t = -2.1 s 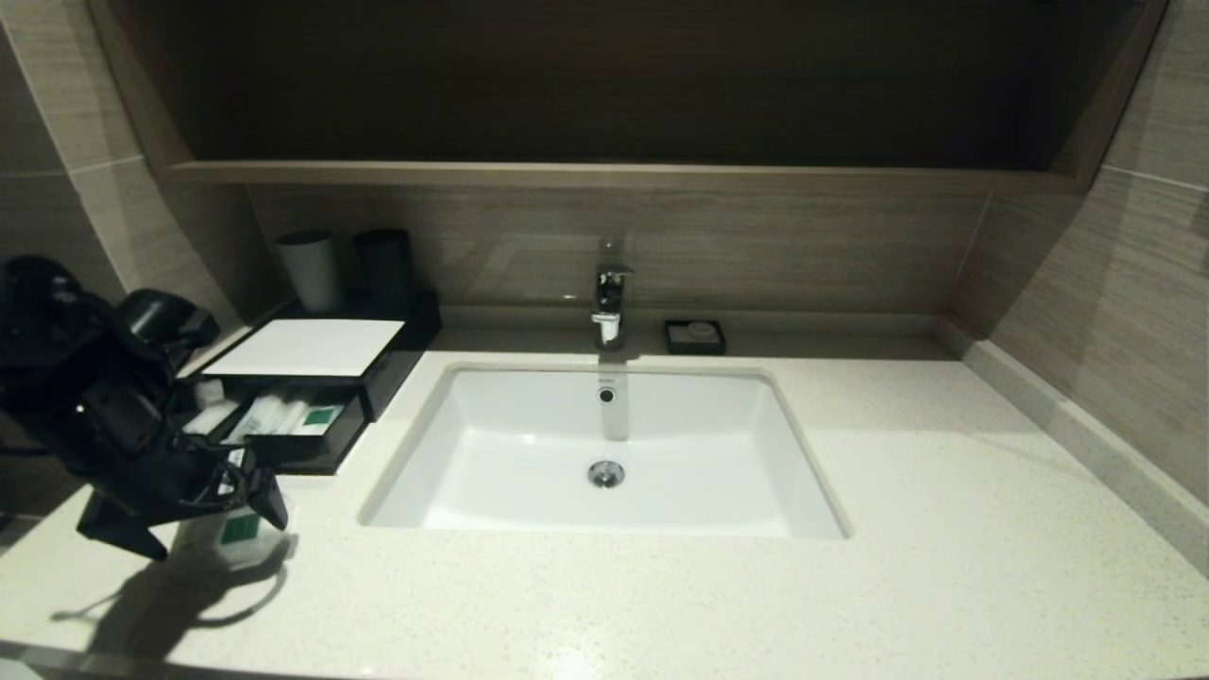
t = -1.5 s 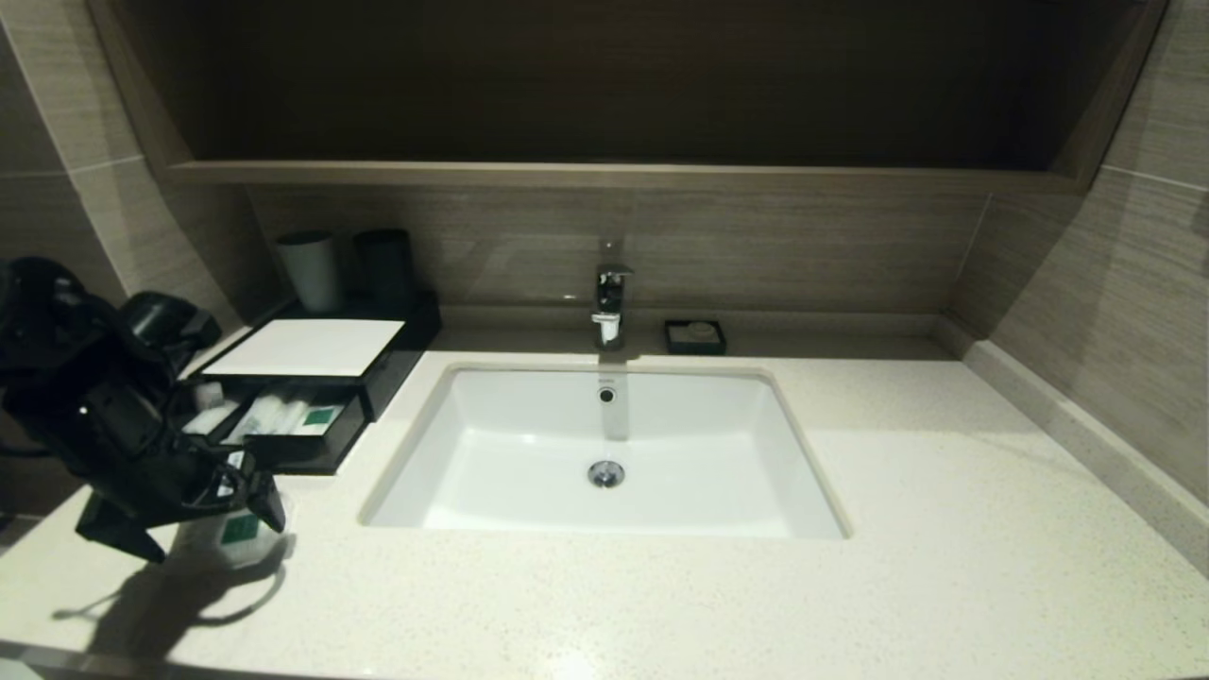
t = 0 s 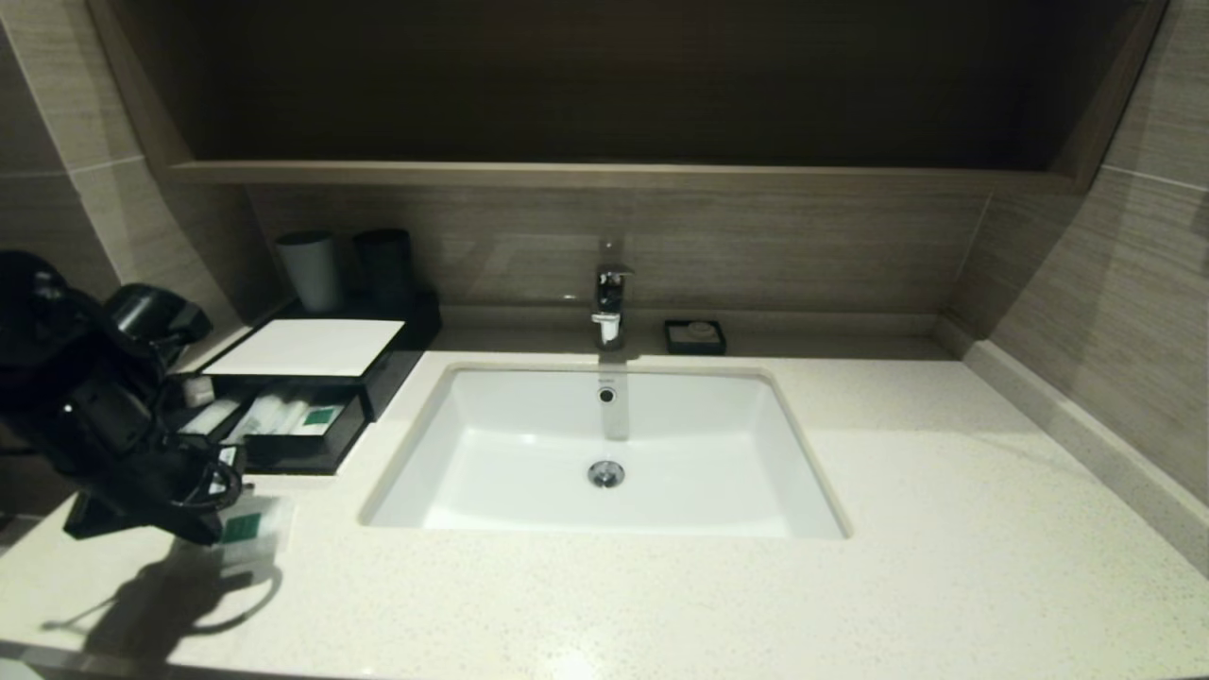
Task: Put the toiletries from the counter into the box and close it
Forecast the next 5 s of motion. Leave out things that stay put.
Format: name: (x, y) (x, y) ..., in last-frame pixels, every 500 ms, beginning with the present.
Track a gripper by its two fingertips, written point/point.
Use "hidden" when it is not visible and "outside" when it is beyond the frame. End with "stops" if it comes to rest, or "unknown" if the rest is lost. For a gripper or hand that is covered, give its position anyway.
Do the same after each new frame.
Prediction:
white toiletry packet with green label: (230, 533) (230, 533) (230, 533) (230, 533) (230, 533) (230, 533) (227, 533) (222, 534) (212, 509) (201, 477) (209, 418)
robot's left gripper: (209, 539)/(213, 538) (160, 542)/(228, 529) (143, 551)/(250, 527) (138, 554)/(258, 528) (138, 558)/(263, 530) (140, 562)/(266, 534) (140, 561)/(266, 531) (167, 559)/(240, 541) (202, 551)/(205, 550) (189, 509)/(192, 508) (200, 431)/(203, 430)

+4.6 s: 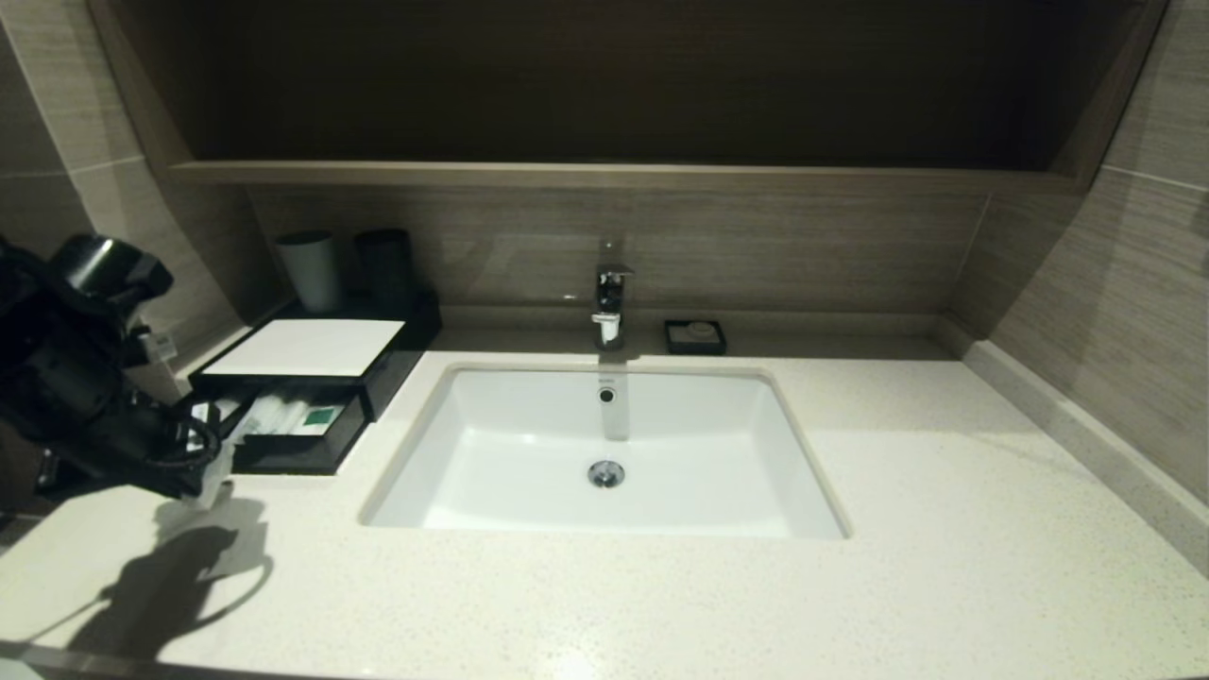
white toiletry packet with green label: (198, 470) (213, 410) (238, 404) (256, 403) (268, 405) (274, 411) stops
robot's left gripper: (188, 492)/(192, 491) (205, 423)/(209, 422) (229, 412)/(232, 412) (251, 418)/(254, 417) (260, 415)/(263, 414) (262, 427)/(265, 426) (252, 426)/(284, 415) (219, 431)/(298, 403) (202, 416)/(300, 384) (235, 389)/(279, 380) (260, 395)/(263, 394)

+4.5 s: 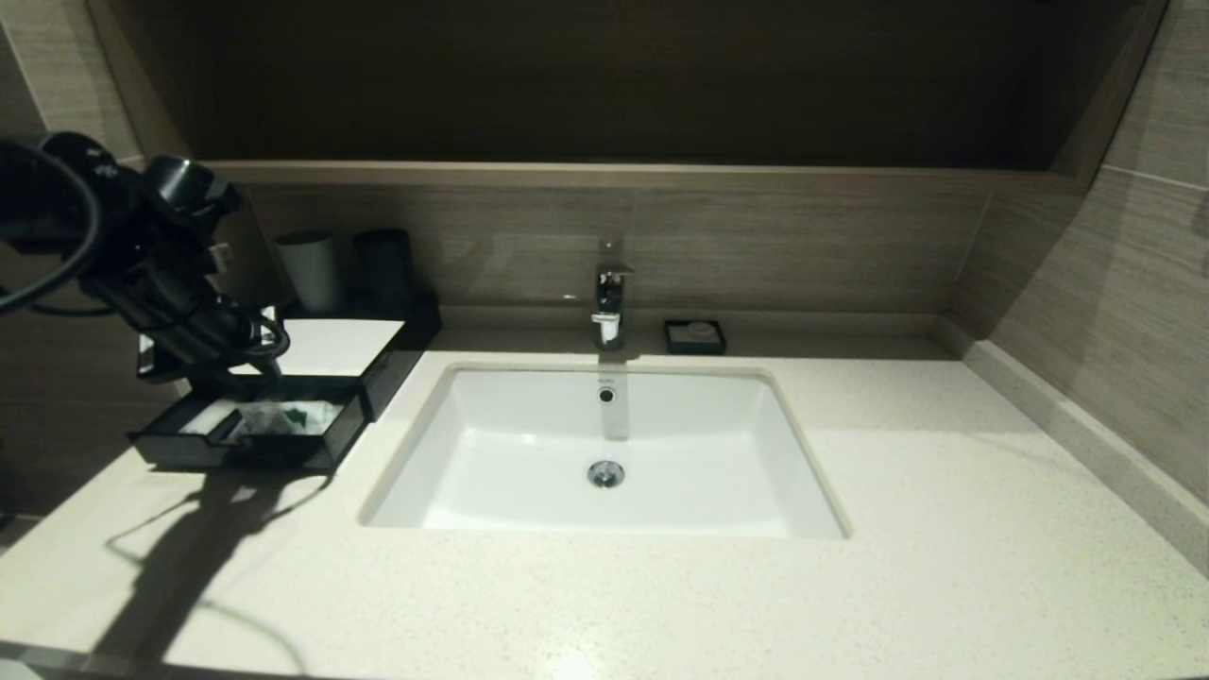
robot's left gripper: (244, 387)/(271, 382) (260, 395)/(263, 395) (263, 405)/(266, 405) (264, 414)/(266, 414) (259, 423)/(262, 422) (265, 415)/(268, 415) (267, 405)/(270, 404) (214, 411)/(217, 410) (195, 450)/(198, 449) (223, 461)/(226, 460) (231, 463)/(234, 463)

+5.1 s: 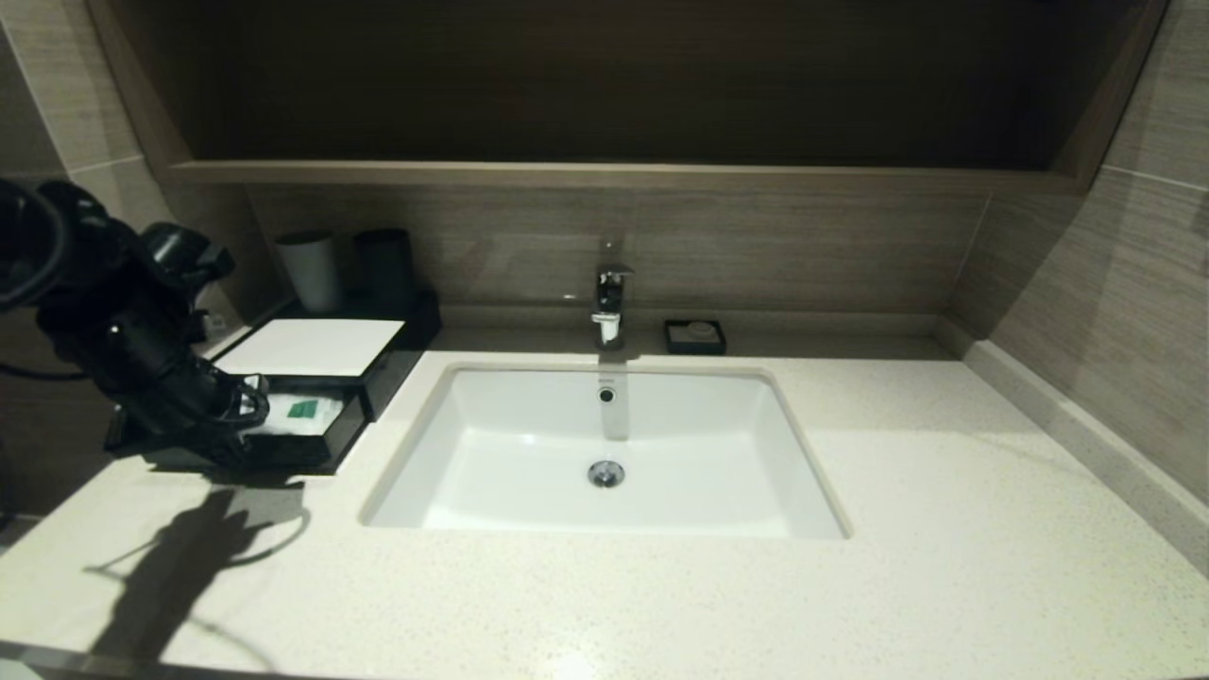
black box drawer: (257, 419) (258, 418) (259, 417) (265, 412) (270, 407) (276, 402) (280, 398) (284, 393) (287, 389) stops
robot's left gripper: (234, 464)/(237, 463) (250, 456)/(253, 456) (259, 450)/(262, 450) (267, 440)/(269, 439) (276, 434)/(279, 433) (281, 425)/(284, 425) (283, 415)/(286, 415) (287, 408)/(290, 408) (291, 409)/(294, 408) (294, 401)/(297, 401) (296, 396)/(299, 396)

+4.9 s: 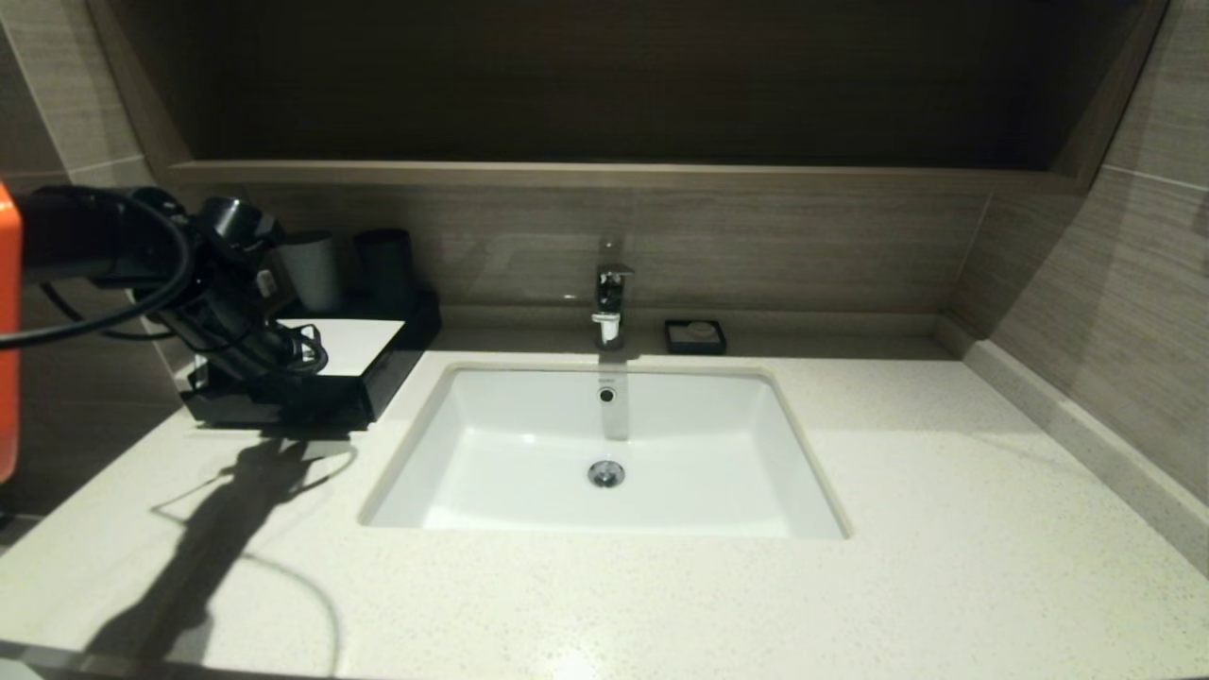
robot's left gripper: (296, 396)/(298, 396) (292, 387)/(295, 387) (245, 378)/(248, 377) (165, 399)/(168, 398) (123, 437)/(127, 436) (84, 469)/(87, 469) (17, 493)/(21, 493) outside outside outside outside

